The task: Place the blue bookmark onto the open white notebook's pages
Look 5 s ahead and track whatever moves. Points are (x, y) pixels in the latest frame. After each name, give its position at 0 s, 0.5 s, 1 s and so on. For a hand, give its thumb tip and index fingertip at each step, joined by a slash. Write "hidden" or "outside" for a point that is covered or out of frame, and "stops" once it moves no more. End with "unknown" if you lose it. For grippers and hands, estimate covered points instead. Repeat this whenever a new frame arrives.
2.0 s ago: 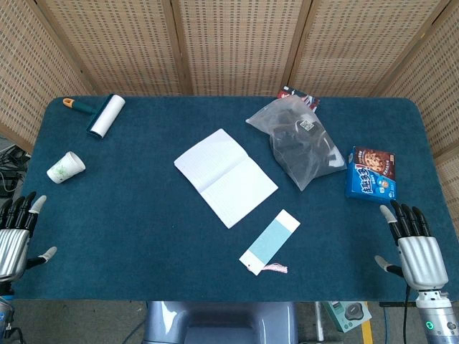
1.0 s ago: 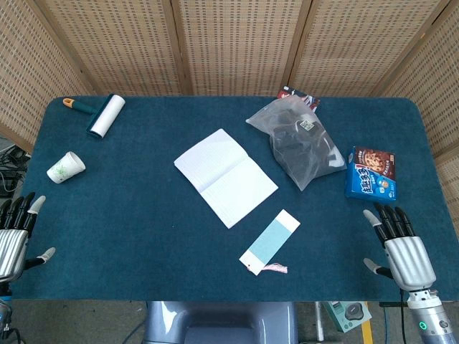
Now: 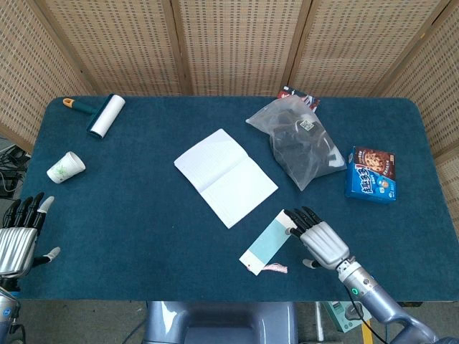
blue and white bookmark with pink tassel: (270, 242) (270, 242) (270, 242) (270, 242) (270, 242) (272, 243) (272, 242) (271, 237) (268, 228) (260, 218) (256, 207)
right robot hand: (304, 262)/(287, 231) (290, 252)/(269, 221) (283, 253)/(260, 224) (280, 255)/(257, 229) (280, 257)/(257, 231) (278, 256)/(257, 231) (278, 255)/(256, 229) (277, 251)/(255, 225) (273, 242)/(252, 216) (265, 231)/(245, 205) (260, 220)/(241, 193)

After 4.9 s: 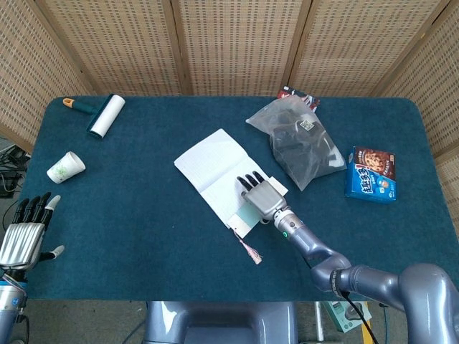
blue and white bookmark with pink tassel: (257, 208) (250, 204) (240, 196) (236, 189) (234, 184) (232, 181) stops
right robot hand: (262, 221)/(242, 194) (253, 216)/(235, 190) (245, 208)/(226, 182) (240, 200)/(221, 175) (238, 195)/(220, 170) (237, 195)/(218, 168) (237, 195)/(219, 168) (241, 196)/(226, 173) (245, 205)/(228, 181) (248, 207)/(230, 184) (246, 208)/(229, 185)

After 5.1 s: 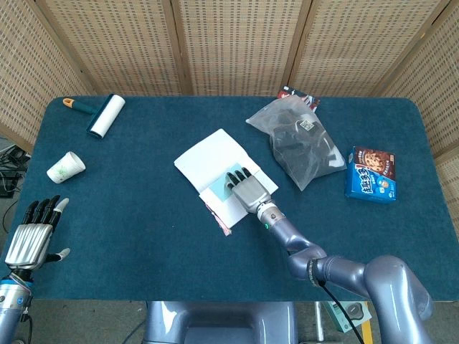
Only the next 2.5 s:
right robot hand: (246, 209)/(229, 186) (247, 206)/(229, 183) (247, 204)/(229, 179) (254, 204)/(231, 171) (286, 219)/(266, 177) (323, 237)/(314, 190)

